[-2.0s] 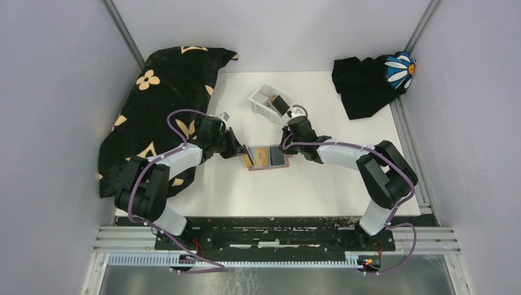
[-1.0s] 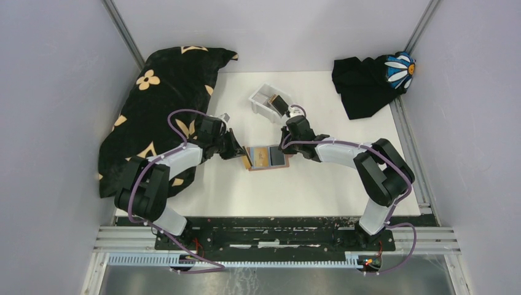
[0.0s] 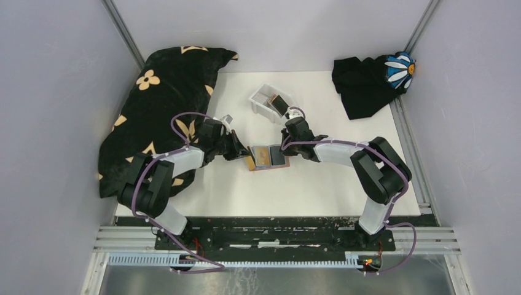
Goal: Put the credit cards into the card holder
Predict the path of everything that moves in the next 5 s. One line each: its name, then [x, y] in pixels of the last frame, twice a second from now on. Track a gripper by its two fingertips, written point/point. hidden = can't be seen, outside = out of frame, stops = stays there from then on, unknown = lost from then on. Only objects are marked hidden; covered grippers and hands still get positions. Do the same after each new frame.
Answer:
gold credit card with black stripe: [251, 158] [252, 156] [259, 154] [267, 157] [265, 158] [263, 157] [264, 157] stops
robot's left gripper: [250, 154]/[250, 154] [250, 151]/[250, 151] [257, 149]/[257, 149] [265, 153]/[265, 153] [265, 154]/[265, 154] [261, 153]/[261, 153] [263, 153]/[263, 153] [264, 153]/[264, 153] stops

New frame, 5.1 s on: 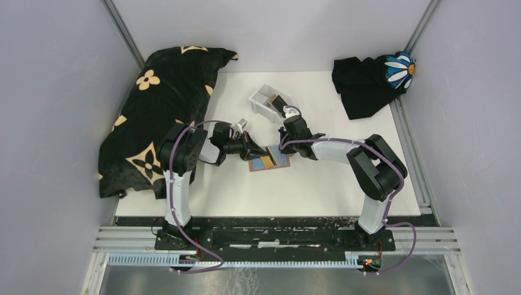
robot's right gripper: [280, 147]/[280, 147] [280, 147]/[280, 147] [280, 147]/[280, 147] [280, 147]/[280, 147] [280, 146]/[280, 146] [282, 146]/[284, 146] [273, 148]/[273, 148] [263, 158]/[263, 158] [264, 160]/[264, 160] [268, 155]/[268, 155] [271, 153]/[271, 153]

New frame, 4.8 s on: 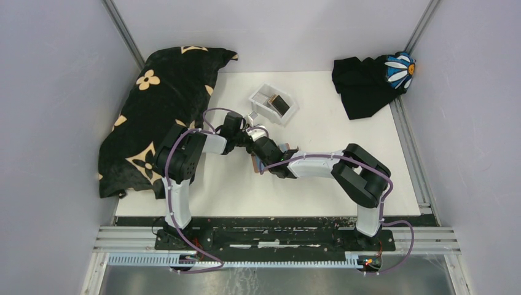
robot's left gripper: [271, 153]/[276, 150] [271, 153]/[276, 150] [272, 153]/[277, 150] [272, 153]/[276, 150] [270, 152]/[275, 149] [263, 149]/[268, 145] [250, 144]/[256, 138] [248, 170]/[256, 162] [254, 172]/[262, 165] [259, 169]/[266, 161] [259, 169]/[266, 161]
robot's right gripper: [270, 154]/[270, 154] [269, 154]/[269, 154] [267, 156]/[267, 156] [272, 154]/[272, 154] [275, 153]/[275, 153] [275, 152]/[275, 152] [269, 149]/[274, 147] [284, 137]/[289, 135] [288, 138]/[295, 136] [286, 137]/[294, 136] [286, 134]/[286, 134]

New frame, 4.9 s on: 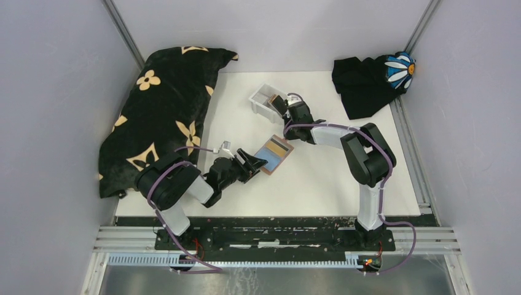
robot's left gripper: [259, 169]/[266, 161] [258, 169]/[266, 161] [260, 167]/[268, 159] [264, 163]/[272, 155] [262, 162]/[272, 154] [262, 160]/[274, 153] [266, 152]/[278, 145] [275, 146]/[289, 142] [277, 150]/[290, 147] [275, 155]/[289, 152] [274, 156]/[288, 153]
robot's right gripper: [286, 134]/[286, 134] [285, 134]/[285, 134] [283, 126]/[283, 126] [282, 127]/[282, 127] [284, 134]/[284, 134] [285, 135]/[285, 135] [283, 137]/[283, 137] [283, 137]/[283, 137] [282, 149]/[282, 149] stops

